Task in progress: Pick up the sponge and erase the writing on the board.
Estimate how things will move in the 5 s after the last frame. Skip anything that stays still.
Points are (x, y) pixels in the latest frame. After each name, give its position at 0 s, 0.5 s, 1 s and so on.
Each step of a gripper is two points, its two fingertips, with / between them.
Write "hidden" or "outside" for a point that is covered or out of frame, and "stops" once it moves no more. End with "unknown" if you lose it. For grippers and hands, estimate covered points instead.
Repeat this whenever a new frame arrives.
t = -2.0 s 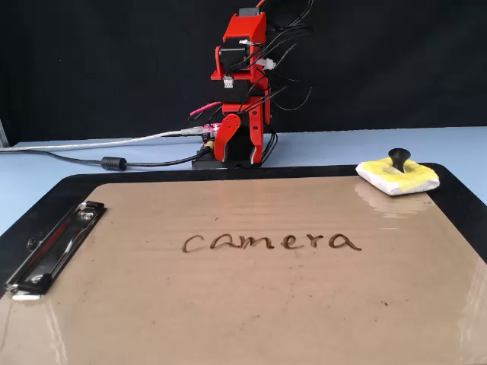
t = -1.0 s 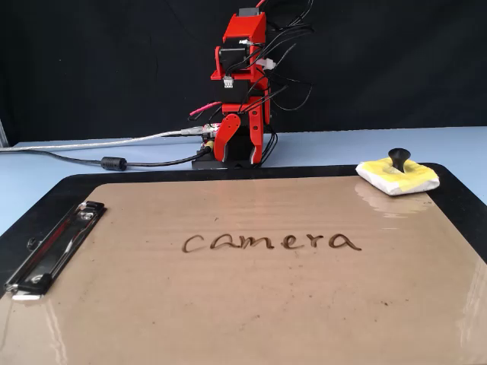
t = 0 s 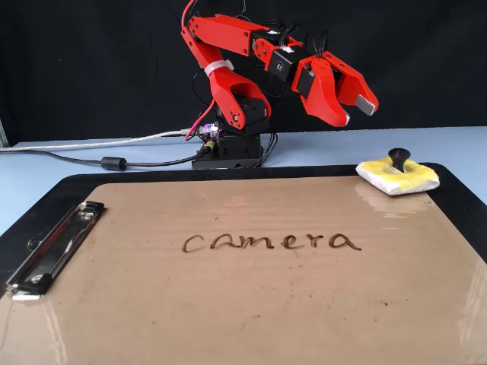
yellow and white sponge with black knob: (398, 175) (398, 175) (398, 175) (398, 175) (396, 174) (387, 176) (312, 187) (210, 203) (203, 206) (205, 203) (198, 208)
red robot gripper: (345, 125)/(373, 113) (378, 149)/(398, 136) (400, 167)/(413, 152) (404, 174)/(416, 160) (404, 176)/(413, 163) (390, 177)/(400, 165) (307, 185)/(326, 181) (198, 199)/(224, 205) (189, 206)/(209, 212) (189, 205)/(205, 209) (179, 210)/(195, 214)

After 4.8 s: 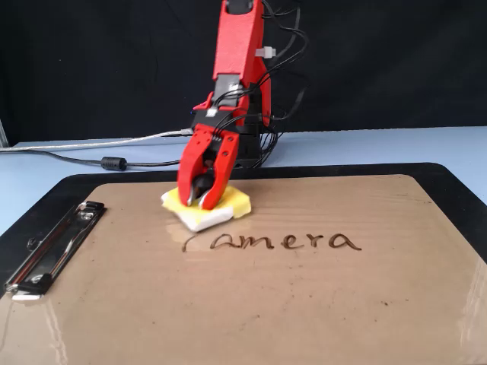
yellow and white sponge with black knob: (205, 203) (188, 216) (170, 229) (169, 237) (231, 230) (244, 248) (252, 249) (274, 237) (291, 222) (294, 206) (308, 203)
red robot gripper: (187, 205)/(203, 208) (166, 218)/(183, 222) (145, 232)/(162, 236) (143, 241)/(160, 245) (216, 233)/(234, 233) (231, 252)/(250, 252) (239, 257)/(257, 257) (266, 244)/(284, 241) (287, 228)/(304, 225) (292, 213)/(306, 210) (309, 209)/(324, 205)

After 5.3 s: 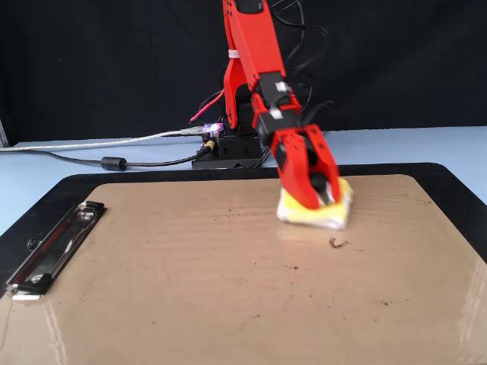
yellow and white sponge with black knob: (315, 201) (328, 212) (319, 214) (322, 222) (331, 230) (346, 216) (362, 195) (377, 175) (383, 176) stops
red robot gripper: (318, 208)/(333, 203) (333, 219)/(348, 213) (322, 223)/(338, 219) (324, 230)/(340, 226) (335, 236)/(351, 232) (354, 221)/(368, 215) (374, 201)/(386, 193) (395, 181)/(405, 170) (402, 181)/(417, 168) (357, 158)/(385, 143) (218, 131)/(253, 135)

